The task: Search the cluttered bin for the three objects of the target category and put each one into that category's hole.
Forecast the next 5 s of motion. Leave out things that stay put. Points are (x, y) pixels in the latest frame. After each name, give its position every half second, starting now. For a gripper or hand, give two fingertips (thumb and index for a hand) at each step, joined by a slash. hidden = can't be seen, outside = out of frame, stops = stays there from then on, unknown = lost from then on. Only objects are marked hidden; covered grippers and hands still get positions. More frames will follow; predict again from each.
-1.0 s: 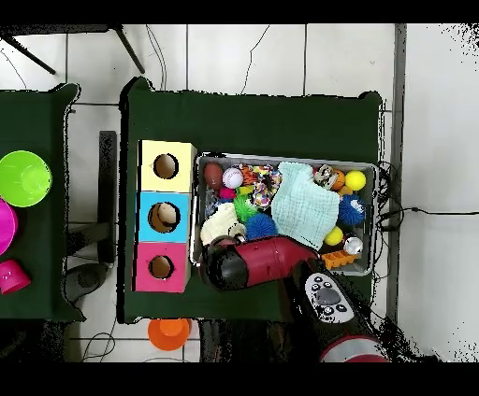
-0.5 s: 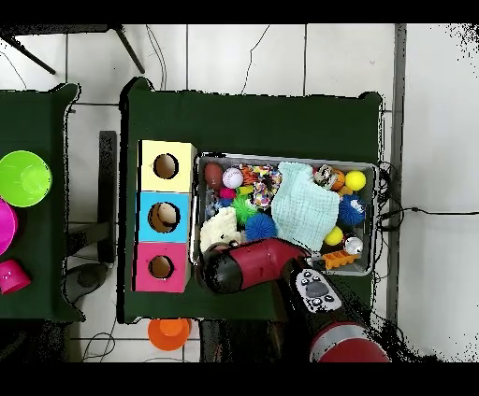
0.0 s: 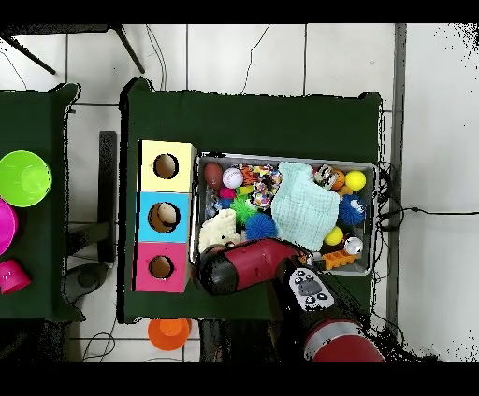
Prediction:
white-gloved robot hand: (239, 238)/(231, 211) (237, 238)/(231, 211) (237, 238)/(231, 211) (243, 234)/(233, 211) (258, 231)/(240, 216) (279, 233)/(253, 221) (294, 234)/(264, 222) (308, 231)/(276, 220) (323, 223)/(287, 217) (326, 221)/(292, 217) (332, 230)/(299, 226)
gripper: (214, 254)/(226, 247) (219, 249)/(221, 248) (220, 248)/(220, 248) (229, 245)/(229, 245) (253, 250)/(253, 250) (268, 250)/(268, 250) (282, 251)/(282, 251) (295, 250)/(295, 249) (310, 243)/(310, 243) (315, 241)/(315, 241) (325, 250)/(325, 250)

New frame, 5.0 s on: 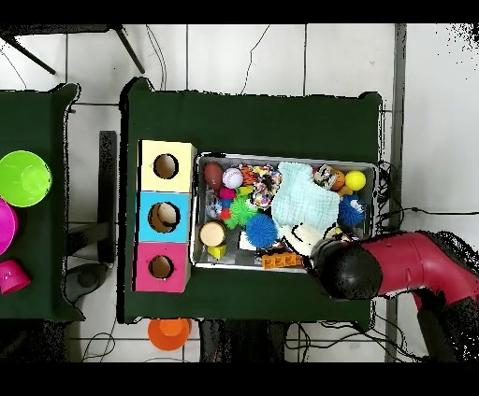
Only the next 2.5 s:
white-gloved robot hand: (332, 230)/(299, 226) (341, 233)/(309, 230) (343, 233)/(314, 231) (347, 230)/(318, 230) (358, 228)/(331, 230) (367, 225)/(341, 227)
gripper: (325, 250)/(325, 250) (335, 255)/(335, 255) (338, 256)/(338, 256) (346, 252)/(346, 252) (359, 252)/(359, 252) (371, 252)/(373, 250)

